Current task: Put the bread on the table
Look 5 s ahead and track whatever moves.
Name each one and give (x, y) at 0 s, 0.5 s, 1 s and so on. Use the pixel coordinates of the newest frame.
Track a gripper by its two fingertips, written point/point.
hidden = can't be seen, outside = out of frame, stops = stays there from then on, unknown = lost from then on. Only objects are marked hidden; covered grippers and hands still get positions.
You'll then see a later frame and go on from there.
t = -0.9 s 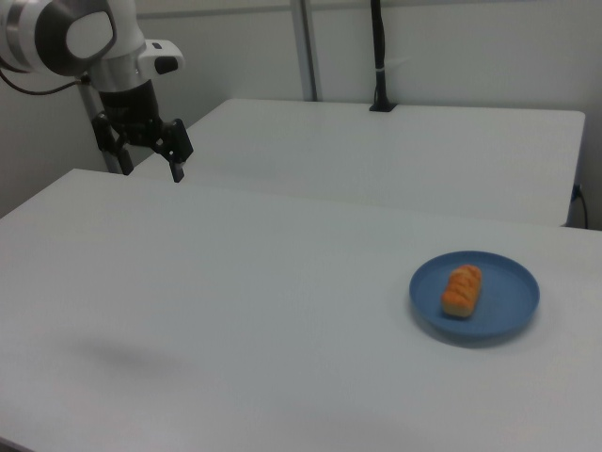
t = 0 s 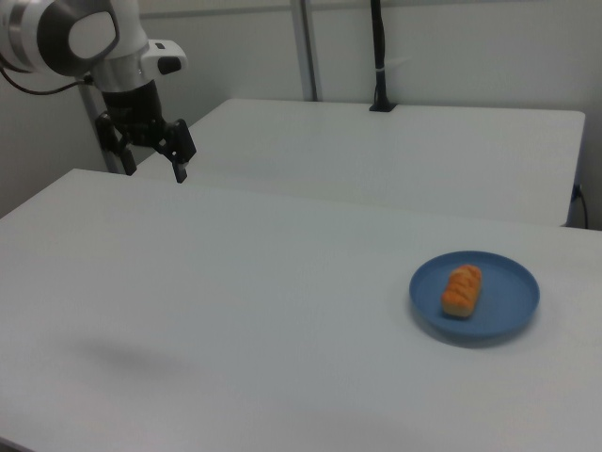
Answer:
golden bread loaf: (462, 291) (462, 291) (462, 291) (462, 291) (462, 291) (462, 291) (462, 291) (462, 291) (443, 275) (402, 242) (361, 208)
gripper: (181, 179)/(135, 173) (191, 182)/(144, 177) (251, 192)/(202, 189) (348, 199)/(301, 195) (431, 224)/(385, 220) (472, 256)/(427, 251) (481, 279)/(436, 273) (482, 295)/(440, 289) (471, 295)/(453, 292) (467, 253)/(449, 251) (380, 215)/(356, 213)

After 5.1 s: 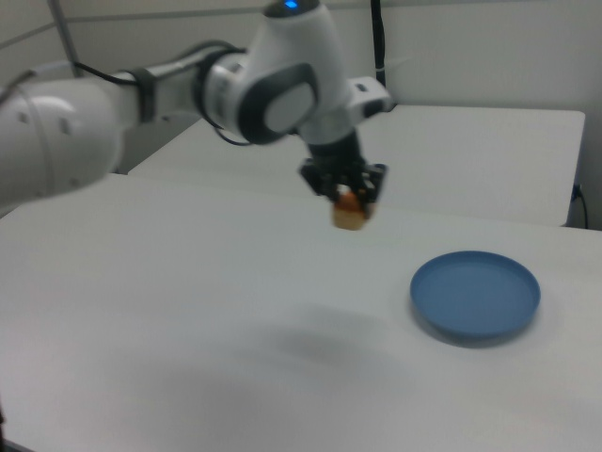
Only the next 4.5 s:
golden bread loaf: (355, 202) (292, 243) (230, 283) (180, 317) (184, 327) (189, 336) (191, 342) stops
gripper: (362, 214)/(338, 211) (266, 235)/(241, 233) (209, 281)/(184, 279) (193, 335)/(168, 333) (205, 341)/(183, 339) (204, 349)/(181, 347) (202, 347)/(162, 340) (195, 259)/(156, 252) (167, 183)/(127, 174) (158, 174)/(117, 164)

